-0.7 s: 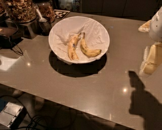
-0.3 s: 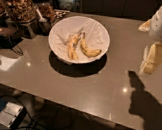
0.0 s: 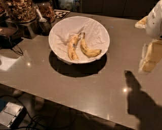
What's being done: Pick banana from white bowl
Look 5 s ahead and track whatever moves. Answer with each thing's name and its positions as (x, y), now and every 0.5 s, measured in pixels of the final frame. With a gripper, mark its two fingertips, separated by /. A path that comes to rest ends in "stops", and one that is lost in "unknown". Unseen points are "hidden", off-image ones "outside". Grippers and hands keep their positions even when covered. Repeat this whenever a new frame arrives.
robot gripper: (142, 73)/(135, 26) (134, 67)/(131, 22) (119, 57)/(121, 20) (107, 50)/(113, 19) (98, 48)/(108, 25) (93, 47)/(105, 29) (89, 48)/(101, 32) (86, 49)/(98, 34) (83, 50)/(94, 36) (83, 50)/(92, 39) (83, 52)/(92, 42)

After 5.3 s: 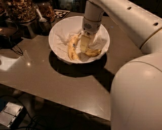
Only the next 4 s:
curved yellow banana: (88, 49) (88, 49) (88, 49) (89, 48) (90, 46) (96, 44) (102, 42) (107, 42) (112, 45)
banana with blue sticker: (73, 47) (73, 47) (73, 47) (73, 47) (73, 47) (77, 48) (81, 48) (84, 48) (83, 48)
robot gripper: (83, 52)/(91, 43) (82, 54)/(91, 45) (84, 53)/(89, 46) (85, 52)/(89, 46) (87, 51)/(90, 44) (93, 49)/(96, 42) (99, 47)/(101, 39) (105, 47)/(106, 38) (109, 51)/(108, 41)

